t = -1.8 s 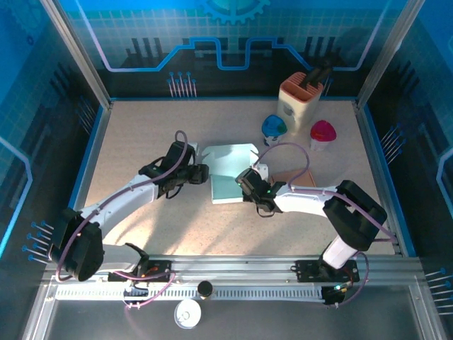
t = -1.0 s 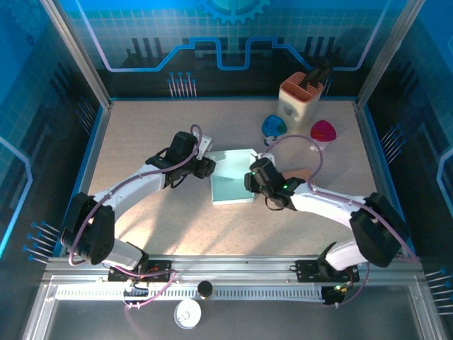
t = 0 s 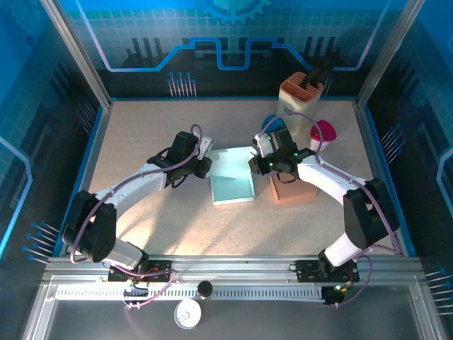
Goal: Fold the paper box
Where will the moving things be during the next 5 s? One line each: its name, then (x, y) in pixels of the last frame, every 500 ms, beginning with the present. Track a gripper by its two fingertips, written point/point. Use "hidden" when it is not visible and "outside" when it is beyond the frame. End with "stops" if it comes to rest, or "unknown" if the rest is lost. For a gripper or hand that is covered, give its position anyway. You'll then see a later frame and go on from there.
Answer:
light mint paper box: (231, 176) (231, 175) (230, 173) (228, 166) (228, 164) (228, 166) (229, 169) (230, 169) (232, 170) (234, 174) (235, 175)
robot's left gripper: (207, 163)/(209, 164) (209, 163)/(210, 163) (208, 160)/(208, 160) (206, 151)/(206, 151) (207, 154)/(207, 154) (207, 157)/(207, 157) (209, 159)/(209, 159) (211, 159)/(211, 159) (214, 161)/(214, 161) (216, 164)/(216, 164) (217, 168)/(217, 168)
robot's right gripper: (252, 165)/(257, 163) (253, 162)/(255, 162) (251, 161)/(251, 161) (246, 149)/(246, 149) (245, 150)/(245, 150) (243, 153)/(246, 153) (245, 156)/(248, 156) (245, 159)/(250, 159) (240, 166)/(253, 165) (250, 167)/(262, 171) (248, 164)/(253, 175)

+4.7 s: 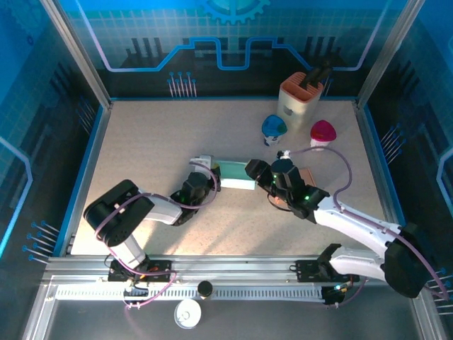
light mint paper box: (235, 175) (236, 174) (236, 174) (236, 170) (228, 175) (221, 180) (222, 184) stops
robot's left gripper: (217, 166)/(217, 166) (218, 169)/(218, 169) (218, 169)/(218, 170) (215, 181)/(225, 183) (196, 175)/(208, 173) (187, 190)/(199, 186) (196, 193)/(204, 191) (198, 187)/(206, 185) (200, 185)/(207, 183) (202, 183)/(206, 182) (201, 181)/(203, 181)
robot's right gripper: (249, 165)/(259, 174) (245, 159)/(249, 170) (243, 164)/(244, 166) (244, 172)/(244, 172) (240, 177)/(240, 177) (233, 191)/(233, 191) (232, 194)/(233, 197) (239, 192)/(245, 201) (247, 166)/(260, 172) (237, 169)/(251, 172) (234, 175)/(248, 178)

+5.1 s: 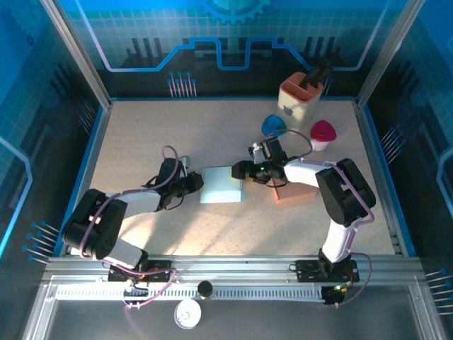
light mint paper box: (222, 185) (223, 183) (224, 181) (230, 176) (235, 179) (237, 180) (238, 181) (238, 183) (237, 186) (235, 189) (233, 190)
robot's left gripper: (200, 181)/(202, 181) (200, 181)/(202, 181) (197, 176)/(205, 175) (221, 188)/(229, 201) (223, 180)/(230, 197) (226, 186)/(231, 205) (226, 181)/(232, 198) (230, 182)/(234, 193) (231, 185)/(234, 194) (230, 191)/(233, 200) (226, 189)/(230, 197)
robot's right gripper: (232, 175)/(246, 178) (231, 177)/(239, 182) (232, 173)/(236, 179) (240, 170)/(243, 176) (243, 176)/(247, 184) (246, 175)/(249, 183) (247, 177)/(249, 185) (247, 176)/(249, 185) (250, 171)/(254, 186) (269, 163)/(276, 178) (258, 191)/(270, 200)

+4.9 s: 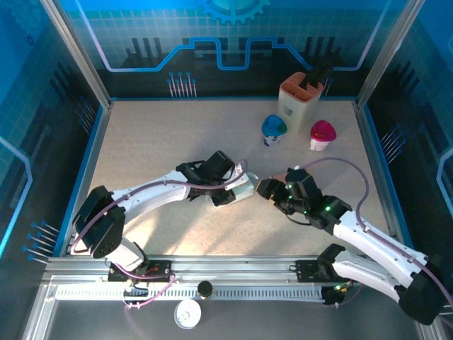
robot's right gripper: (260, 188)/(272, 197) (251, 187)/(262, 197) (245, 186)/(253, 195) (257, 178)/(265, 185) (261, 174)/(268, 174) (253, 184)/(263, 179) (253, 185)/(261, 180) (253, 184)/(257, 181) (254, 182)/(255, 181) stops

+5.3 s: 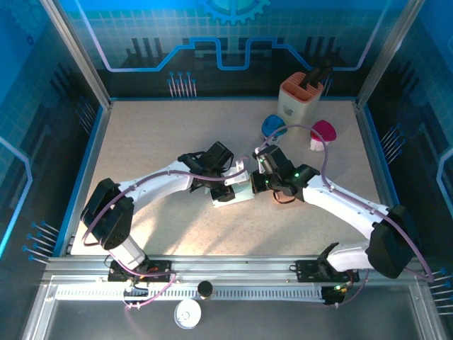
robot's left gripper: (229, 185)/(232, 196) (229, 184)/(232, 195) (228, 177)/(234, 190) (212, 171)/(221, 179) (197, 185)/(206, 190) (201, 186)/(208, 190) (205, 187)/(208, 188) (208, 186)/(208, 186) stops

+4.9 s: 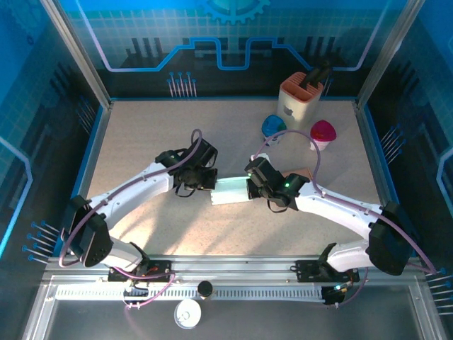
robot's left gripper: (210, 185)/(211, 185) (210, 185)/(210, 185) (210, 185)/(210, 185) (211, 186)/(211, 186) (212, 188)/(212, 188) (212, 189)/(212, 189) (213, 190)/(213, 190) (211, 189)/(219, 189) (204, 184)/(213, 181) (207, 187)/(214, 184) (209, 189)/(214, 187)
robot's right gripper: (255, 182)/(255, 182) (254, 182)/(254, 182) (253, 181)/(253, 181) (249, 185)/(256, 184) (251, 184)/(264, 191) (253, 174)/(258, 190) stops

